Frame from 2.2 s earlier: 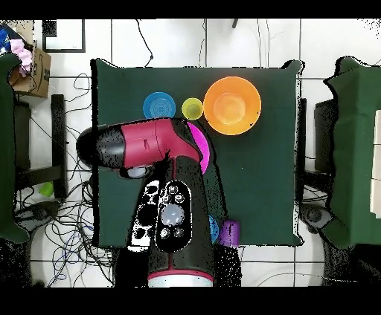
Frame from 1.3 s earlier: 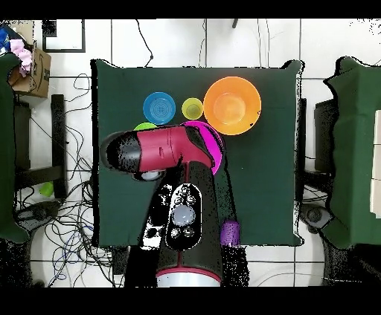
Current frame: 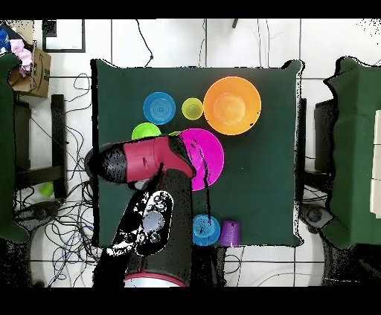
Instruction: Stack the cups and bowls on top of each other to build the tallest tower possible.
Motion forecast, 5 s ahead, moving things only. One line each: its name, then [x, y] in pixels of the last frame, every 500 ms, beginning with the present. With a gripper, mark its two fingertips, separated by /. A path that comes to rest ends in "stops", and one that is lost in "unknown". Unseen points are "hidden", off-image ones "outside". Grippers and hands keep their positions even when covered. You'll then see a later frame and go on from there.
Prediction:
large magenta bowl: [193, 159] [189, 166] [190, 171] [192, 172] [189, 171] [186, 171] [183, 169] [182, 165] [177, 157] [172, 154] [170, 153]
gripper: [169, 167]/[169, 167] [160, 170]/[160, 170] [160, 170]/[160, 170] [162, 169]/[162, 169] [161, 168]/[161, 168] [158, 165]/[158, 165] [155, 159]/[155, 159] [156, 158]/[156, 158] [151, 155]/[151, 155] [148, 154]/[148, 154] [147, 156]/[147, 156]

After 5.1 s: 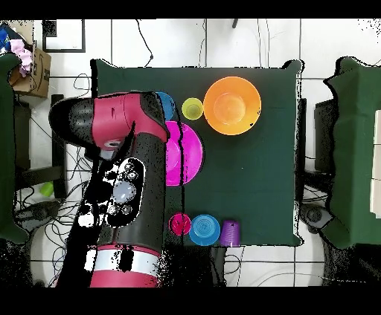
large magenta bowl: [170, 153] [179, 155] [187, 158] [190, 162] [191, 165] [191, 168] [189, 172] [184, 165] [179, 158] stops
gripper: [147, 156]/[147, 156] [154, 158]/[154, 158] [162, 163]/[162, 163] [164, 167]/[164, 167] [164, 166]/[164, 166] [161, 162]/[161, 162] [160, 165]/[160, 165] [157, 166]/[157, 166] [151, 160]/[151, 160] stops

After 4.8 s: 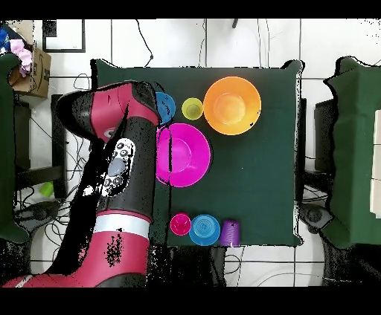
gripper: [152, 160]/[152, 160] [155, 160]/[155, 160] [155, 162]/[155, 162] [154, 163]/[154, 163] [155, 162]/[155, 162] [154, 153]/[154, 153] [153, 147]/[153, 147] [152, 148]/[152, 148] [151, 148]/[151, 148] [151, 148]/[151, 148] [147, 148]/[156, 148]

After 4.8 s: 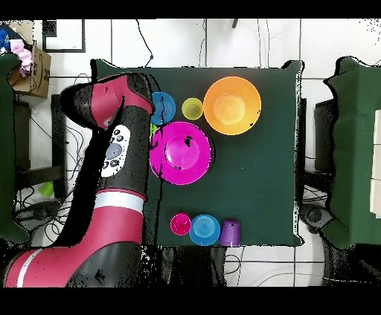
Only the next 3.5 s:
large magenta bowl: [180, 153] [183, 152] [187, 156] [198, 166] [215, 179] [218, 182] stops
gripper: [150, 148]/[153, 148] [146, 149]/[157, 148] [146, 149]/[156, 148] [142, 153]/[153, 153] [136, 148]/[149, 149] [139, 139]/[152, 139] [153, 120]/[165, 121] [182, 127]/[194, 129]

